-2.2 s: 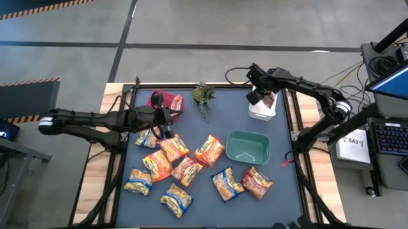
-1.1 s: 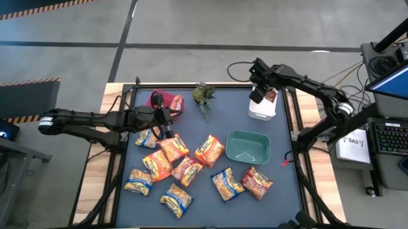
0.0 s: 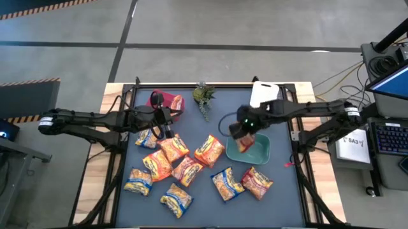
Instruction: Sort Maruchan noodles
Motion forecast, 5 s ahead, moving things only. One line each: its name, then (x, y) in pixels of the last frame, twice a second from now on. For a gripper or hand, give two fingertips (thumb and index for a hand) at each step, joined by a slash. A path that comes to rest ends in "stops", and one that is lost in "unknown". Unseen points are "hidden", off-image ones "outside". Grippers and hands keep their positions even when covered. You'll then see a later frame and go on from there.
dark red noodle packet: (243, 137) (258, 149) (260, 149) stops
robot's right gripper: (238, 134)/(242, 133) (255, 144)/(261, 143) (256, 143)/(262, 142) (258, 144)/(264, 143) (258, 145)/(264, 144) (258, 147)/(264, 145) (260, 147)/(267, 145) (260, 148)/(266, 146) (263, 147)/(273, 145) (258, 142)/(267, 139) (235, 134)/(241, 127)

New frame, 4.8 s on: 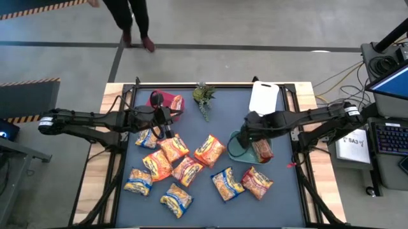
hand on the left: (99, 5)/(96, 7) (98, 27)/(95, 31) (103, 43)/(100, 47) (91, 38)/(88, 42) (97, 31)/(95, 36) (107, 13)/(105, 17) outside outside outside outside outside
hand on the right: outside outside (152, 12)/(156, 17) (151, 20)/(157, 25) (155, 25)/(160, 31) (159, 26)/(163, 33) (157, 18)/(159, 24) (157, 5)/(159, 10) outside outside outside
robot's left gripper: (183, 111)/(183, 111) (179, 118)/(179, 118) (182, 133)/(182, 133) (184, 145)/(184, 145) (176, 156)/(176, 156) (173, 157)/(174, 159) (175, 151)/(178, 159) (175, 151)/(177, 160) (175, 151)/(176, 155) (178, 148)/(178, 148) (175, 137)/(175, 137)
robot's right gripper: (244, 135)/(252, 129) (230, 135)/(233, 126) (231, 126)/(233, 117) (240, 120)/(243, 110) (241, 114)/(244, 104) (242, 109)/(245, 99) (242, 107)/(246, 98) (242, 108)/(245, 99) (242, 108)/(245, 99) (242, 108)/(245, 99) (234, 117)/(235, 107)

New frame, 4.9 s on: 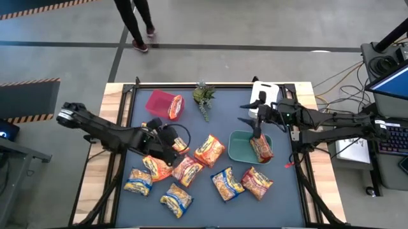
robot's left gripper: (176, 135)/(176, 135) (172, 146)/(172, 146) (169, 145)/(169, 145) (168, 142)/(168, 142) (167, 147)/(167, 147) (169, 150)/(169, 150) stops
robot's right gripper: (237, 117)/(238, 108) (215, 126)/(215, 121) (190, 140)/(190, 139) (182, 150)/(182, 149) (184, 138)/(185, 136) (183, 140)/(186, 132) (182, 142)/(185, 135) (180, 143)/(184, 135) (176, 146)/(179, 139) (173, 149)/(174, 142) (173, 148)/(174, 144)

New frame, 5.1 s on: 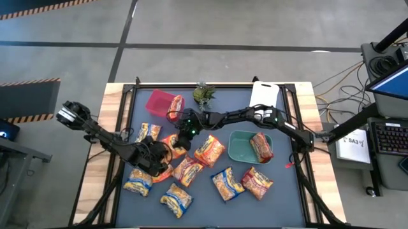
robot's left gripper: (167, 152)/(167, 152) (165, 151)/(165, 151) (164, 150)/(164, 150) (162, 141)/(164, 147) (163, 139)/(167, 148) (165, 141)/(169, 149) (167, 143)/(170, 150) (169, 146)/(170, 149) (168, 140)/(169, 143) (164, 149)/(165, 152) (162, 149)/(164, 151)
robot's right gripper: (173, 148)/(174, 144) (173, 147)/(173, 143) (173, 147)/(173, 144) (173, 152)/(172, 149) (172, 153)/(172, 149) (173, 153)/(172, 149) (174, 153)/(173, 149) (174, 151)/(174, 146) (179, 143)/(178, 138) (180, 141)/(181, 136) (176, 141)/(179, 134)

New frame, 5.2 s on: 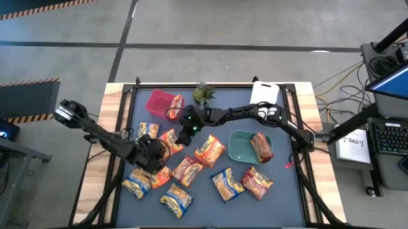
orange noodle packet: (168, 144) (168, 144) (168, 144) (168, 144) (169, 144) (169, 145) (169, 146) (168, 147) (168, 147) (169, 146) (164, 132)
robot's left gripper: (163, 149)/(164, 151) (164, 149)/(165, 152) (165, 149)/(166, 151) (166, 149)/(167, 152) (167, 149)/(168, 152) (161, 138)/(164, 144) (160, 134)/(165, 145) (164, 139)/(168, 150) (167, 143)/(170, 150) (168, 143)/(170, 148) (159, 127)/(163, 132)
robot's right gripper: (175, 143)/(178, 136) (171, 146)/(173, 139) (170, 147)/(172, 140) (171, 144)/(172, 142) (171, 144)/(172, 141) (173, 144)/(172, 141) (172, 147)/(172, 143) (172, 147)/(172, 143) (173, 148)/(172, 143) (176, 147)/(175, 138) (186, 142)/(185, 130)

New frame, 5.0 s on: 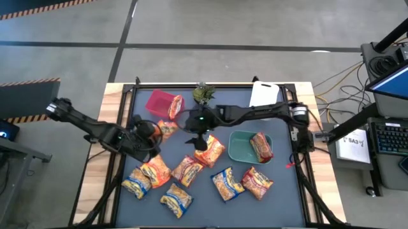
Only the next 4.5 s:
orange noodle packet: (164, 132) (161, 111) (160, 96) (165, 101) (165, 103) (164, 104) (162, 101) (159, 99) stops
robot's left gripper: (159, 127)/(163, 132) (151, 103)/(155, 107) (157, 92)/(161, 95) (161, 98)/(165, 101) (164, 97)/(169, 101) (168, 99)/(173, 103) (166, 96)/(171, 100) (176, 114)/(180, 121) (185, 137)/(186, 145) (188, 137)/(188, 146)
robot's right gripper: (186, 142)/(185, 130) (201, 140)/(199, 129) (204, 141)/(203, 129) (204, 140)/(203, 129) (204, 140)/(203, 129) (204, 140)/(203, 129) (204, 139)/(204, 129) (204, 140)/(205, 131) (209, 145)/(210, 138) (209, 149)/(209, 144)

